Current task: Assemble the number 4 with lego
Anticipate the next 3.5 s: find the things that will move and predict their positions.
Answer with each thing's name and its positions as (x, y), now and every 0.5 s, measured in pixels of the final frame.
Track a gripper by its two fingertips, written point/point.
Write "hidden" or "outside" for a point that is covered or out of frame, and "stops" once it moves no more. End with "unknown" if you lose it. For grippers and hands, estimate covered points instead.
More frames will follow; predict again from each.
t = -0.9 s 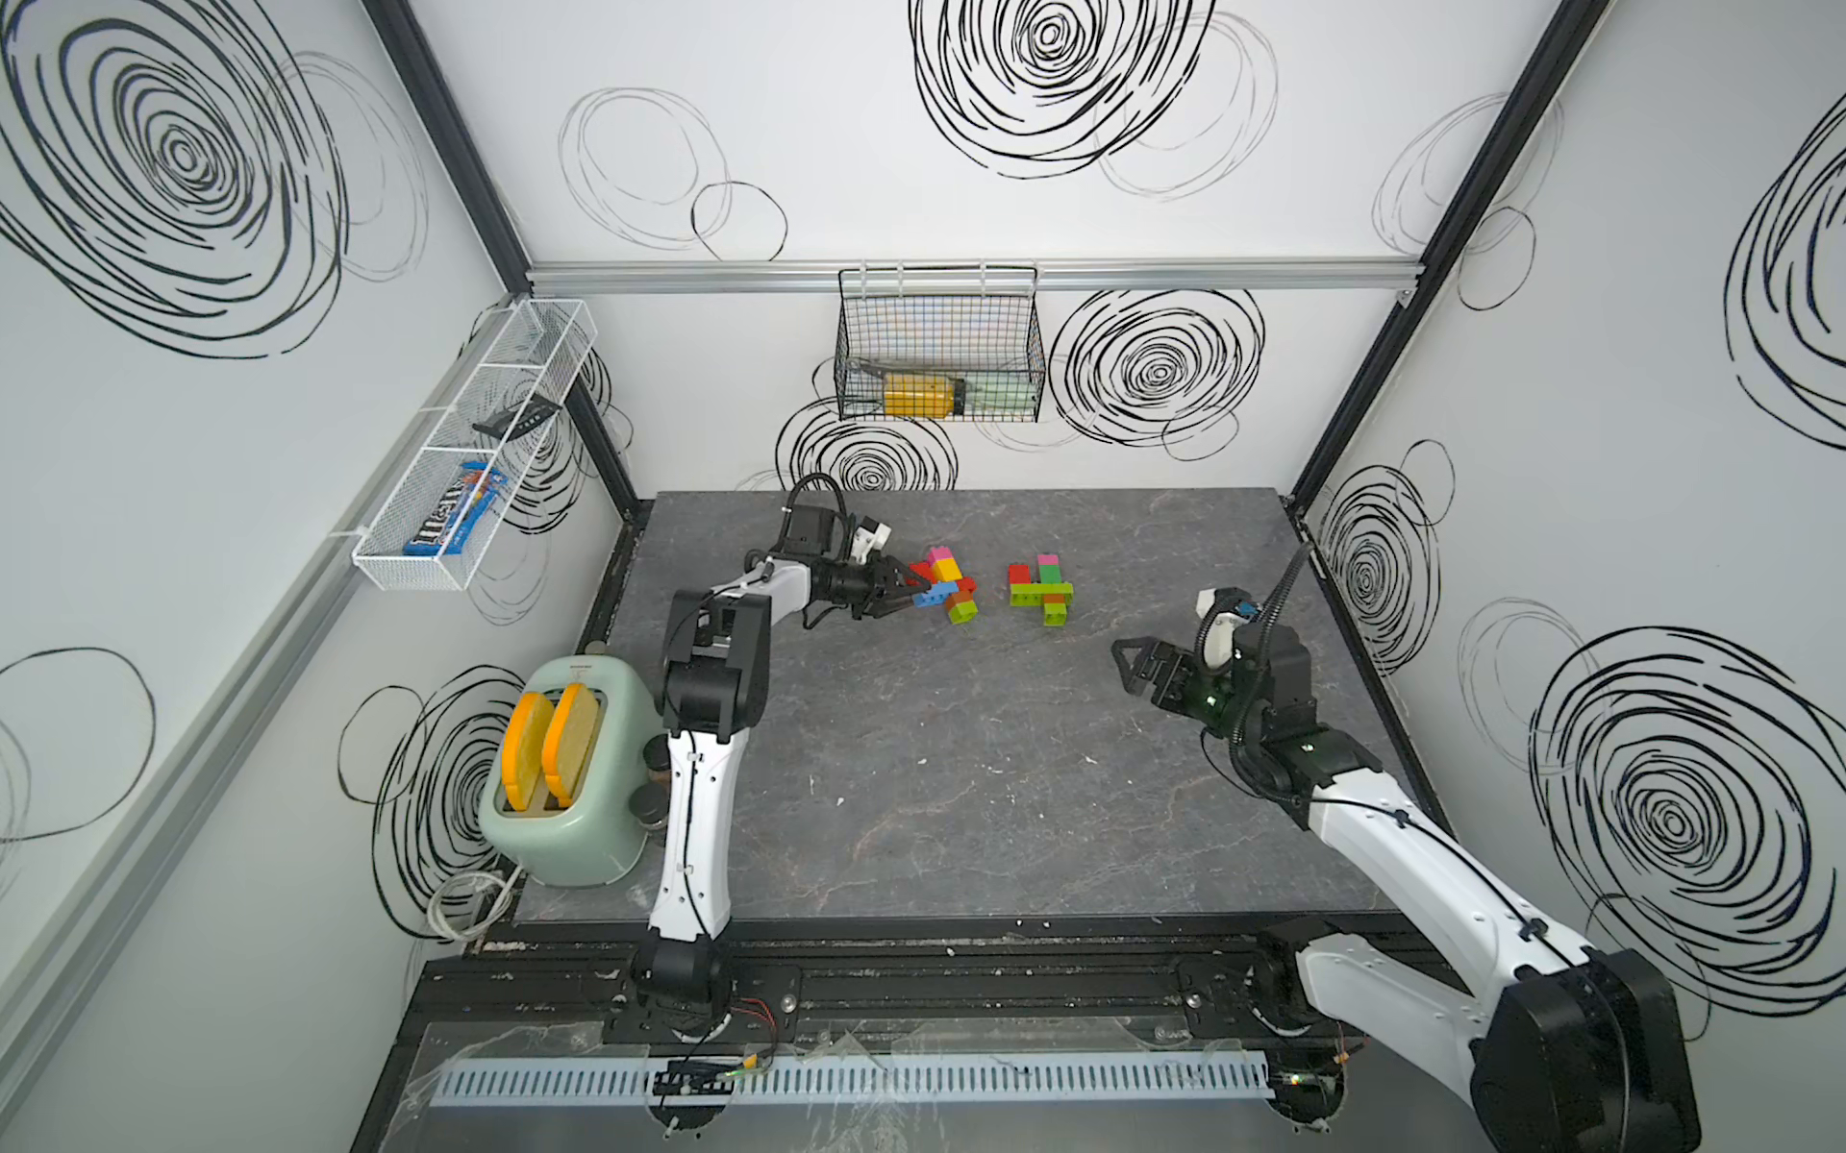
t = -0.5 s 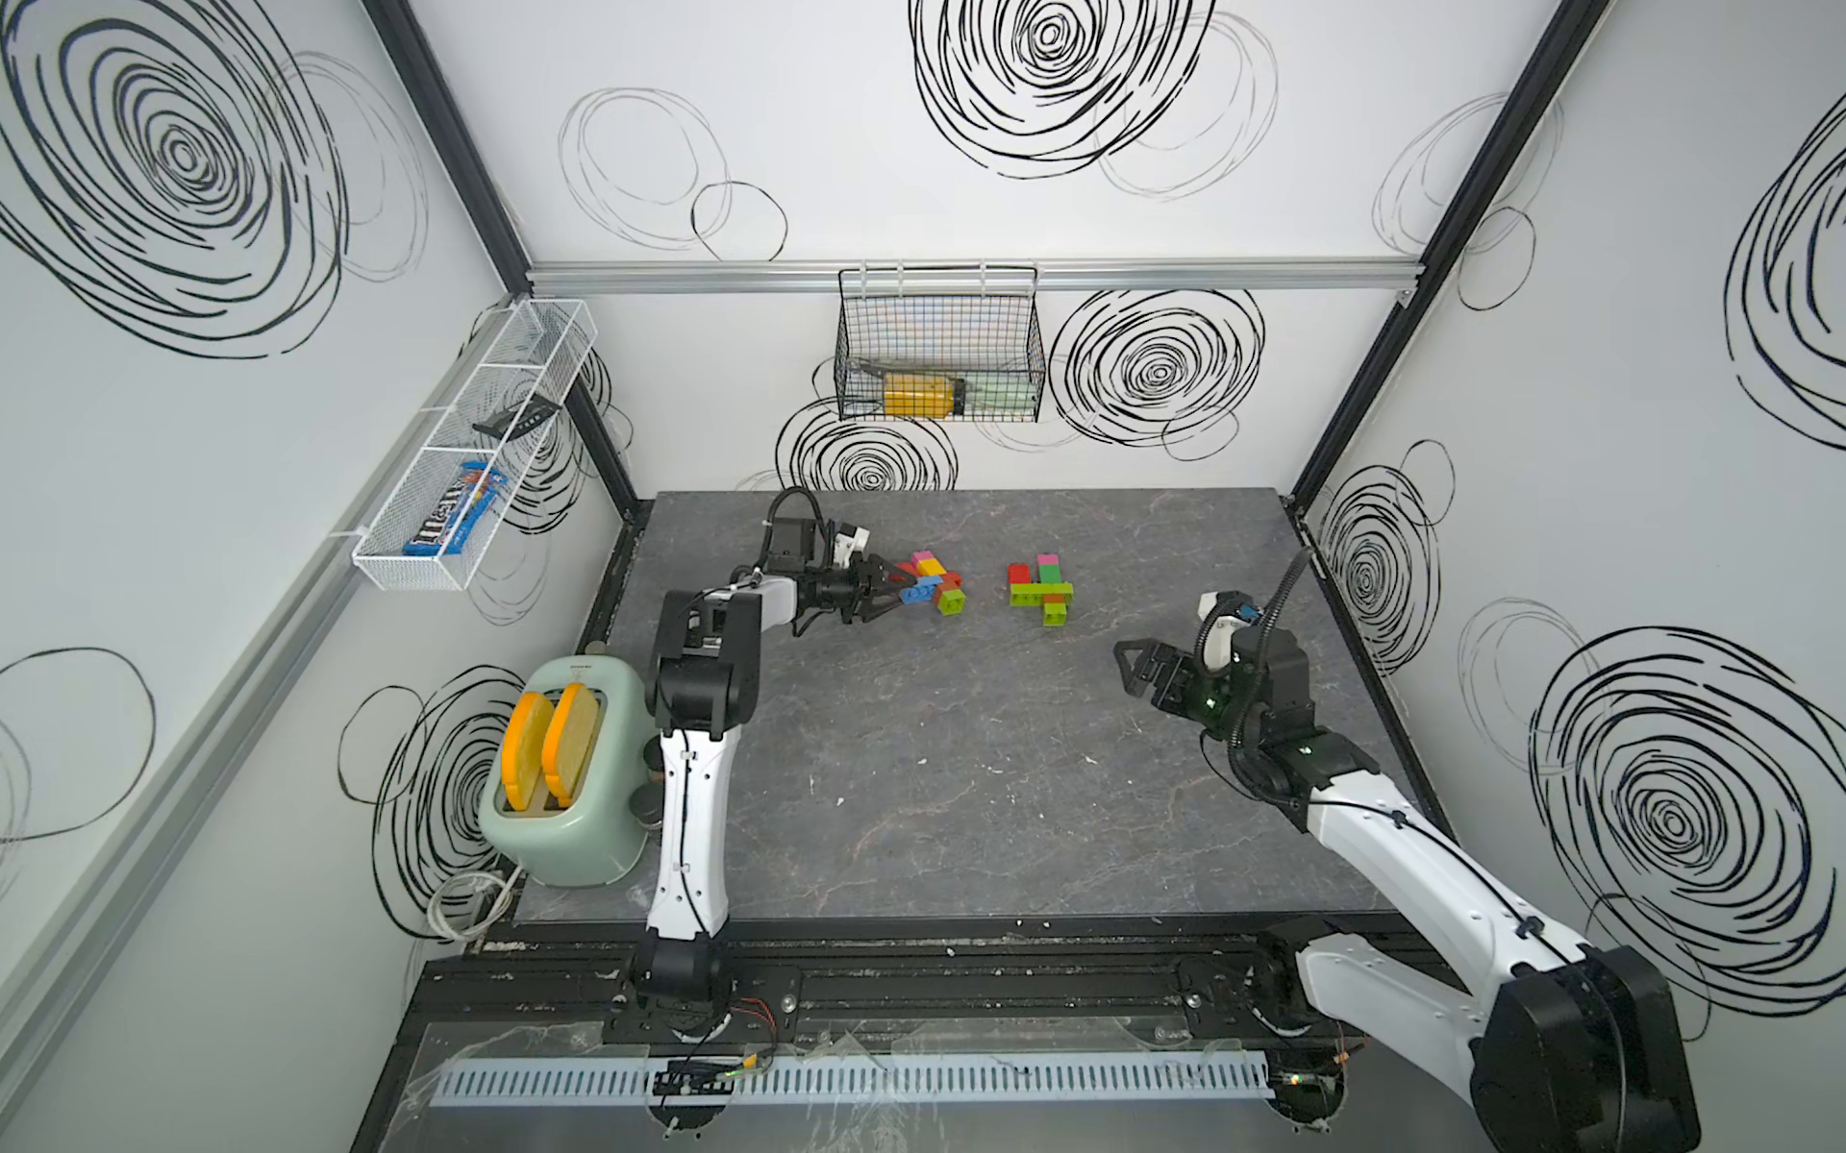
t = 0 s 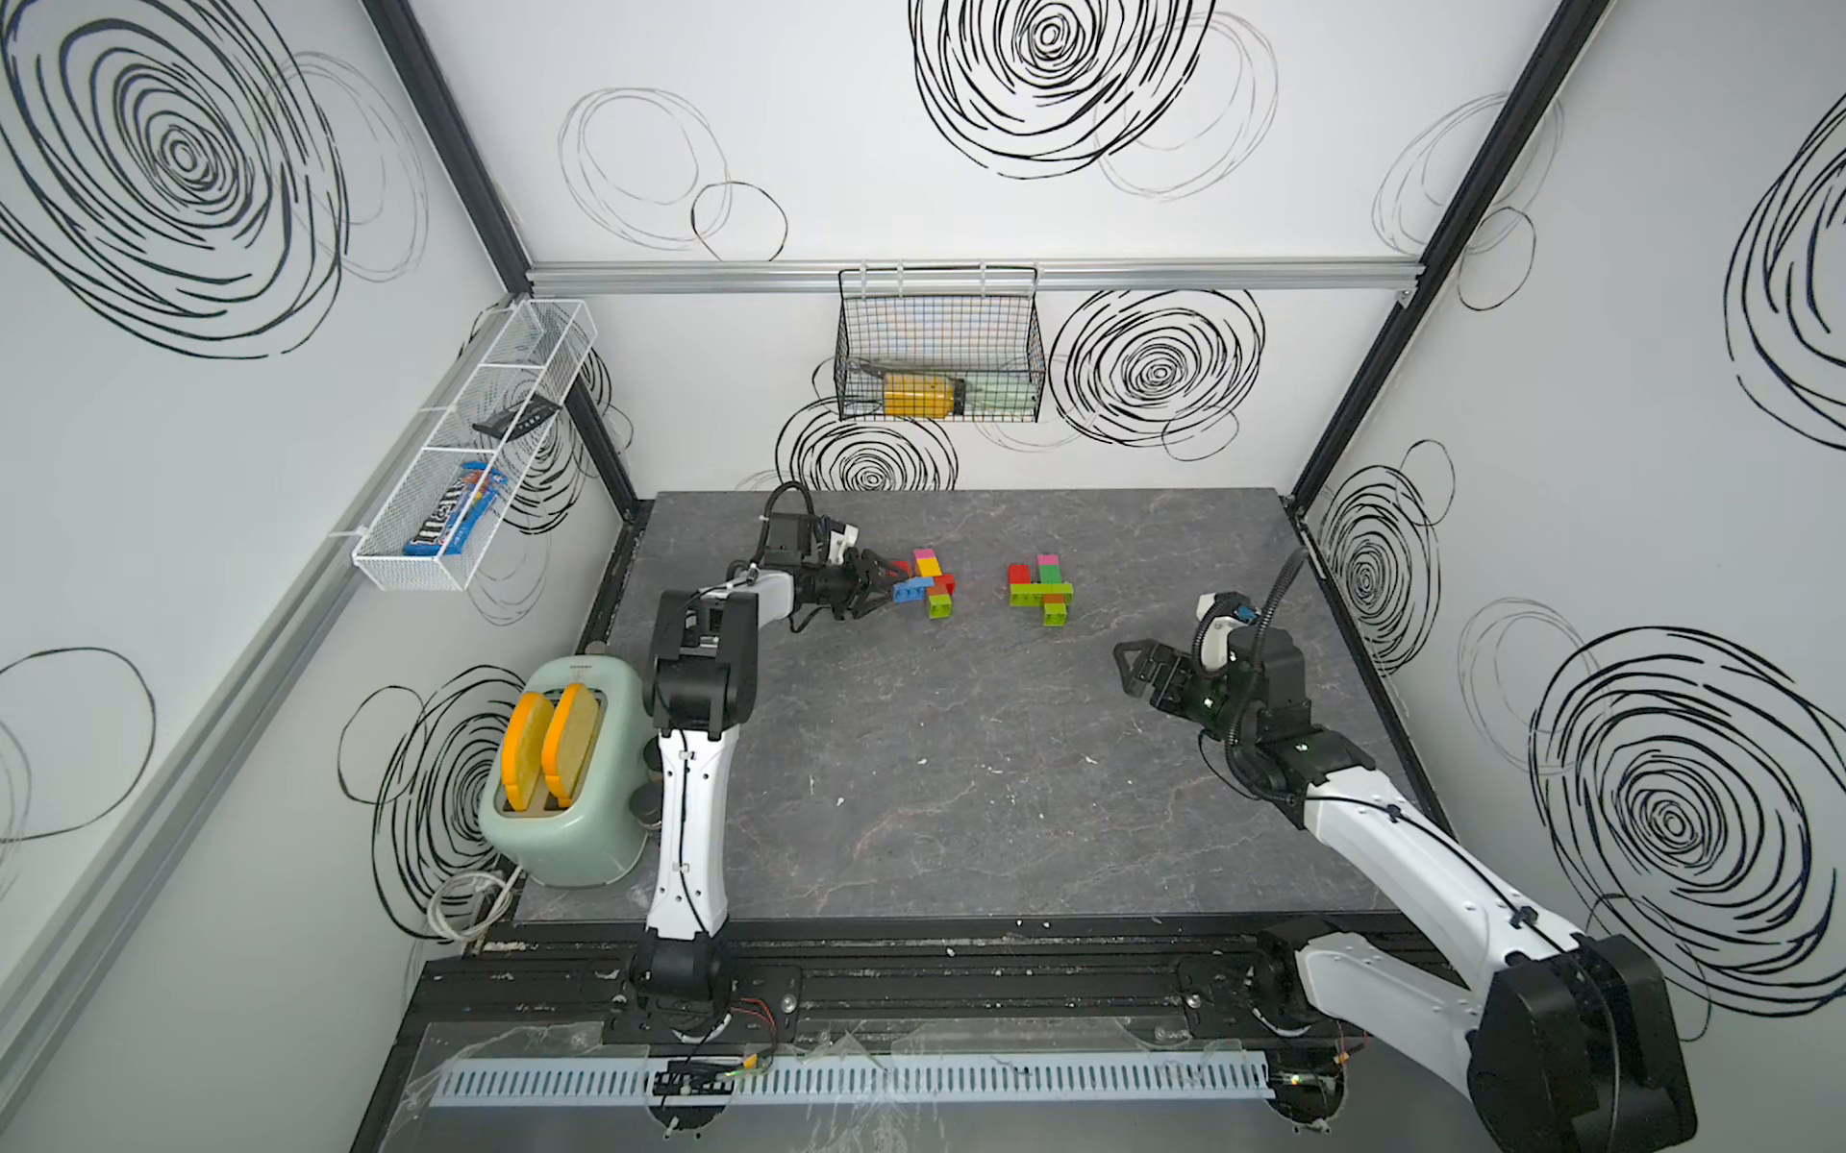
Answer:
left gripper: (894, 597)/(906, 571) (894, 571)/(912, 551) (896, 579)/(906, 562) (907, 590)/(908, 555) (825, 680)/(806, 621) (798, 716)/(777, 655) (801, 709)/(796, 646) (804, 719)/(802, 653)
right gripper: (1125, 689)/(1116, 643) (1122, 692)/(1111, 649) (1124, 692)/(1114, 649) (1140, 682)/(1139, 636) (1215, 683)/(1245, 642) (1185, 707)/(1195, 656) (1176, 709)/(1182, 655) (1174, 709)/(1180, 654)

